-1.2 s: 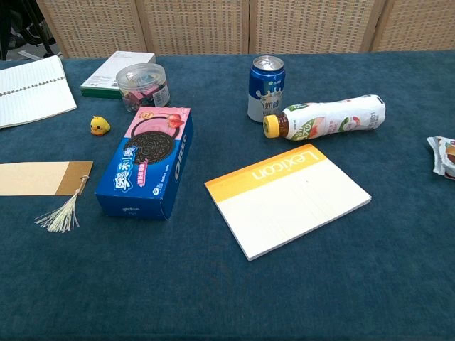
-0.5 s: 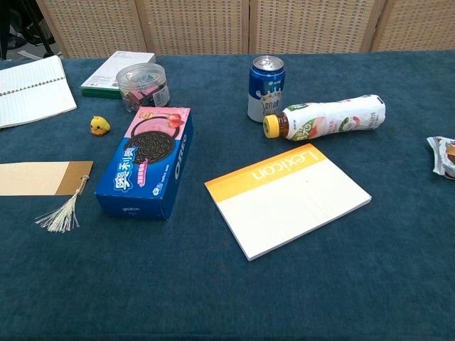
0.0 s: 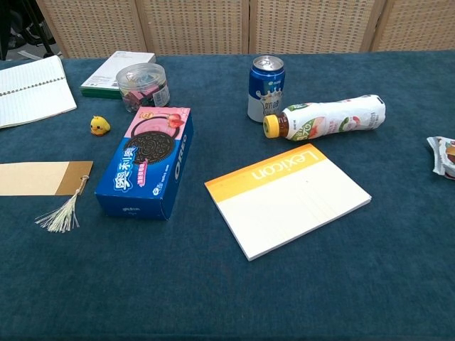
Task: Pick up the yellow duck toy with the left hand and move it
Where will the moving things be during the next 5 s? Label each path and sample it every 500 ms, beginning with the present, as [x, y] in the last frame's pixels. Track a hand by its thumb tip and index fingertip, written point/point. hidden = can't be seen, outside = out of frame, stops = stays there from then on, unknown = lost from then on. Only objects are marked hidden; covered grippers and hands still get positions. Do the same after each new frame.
yellow duck toy: [100, 126] [100, 126] [100, 126] [100, 126] [100, 126] [100, 126] [100, 126] [100, 126] [99, 127] [96, 123] [87, 124]
left robot hand: outside outside outside [39, 111]/[52, 73] [72, 124]/[82, 97] [84, 125]/[91, 104] [94, 131]/[101, 111] [96, 135]/[101, 118] [94, 135]/[99, 119] [91, 131]/[96, 116] [80, 131]/[87, 115]

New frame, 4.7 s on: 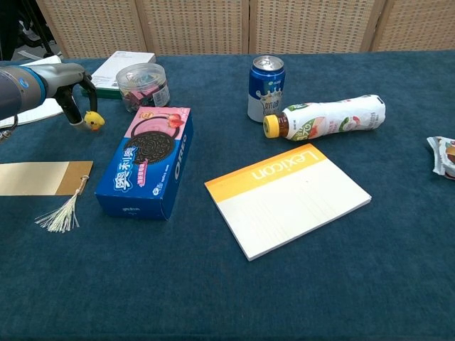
yellow duck toy: [95, 121] [82, 125] [28, 133] hidden hidden hidden hidden hidden hidden hidden hidden
left robot hand: [89, 128]/[94, 113] [75, 134]/[82, 117] [19, 142]/[30, 123] outside outside outside outside outside outside outside outside

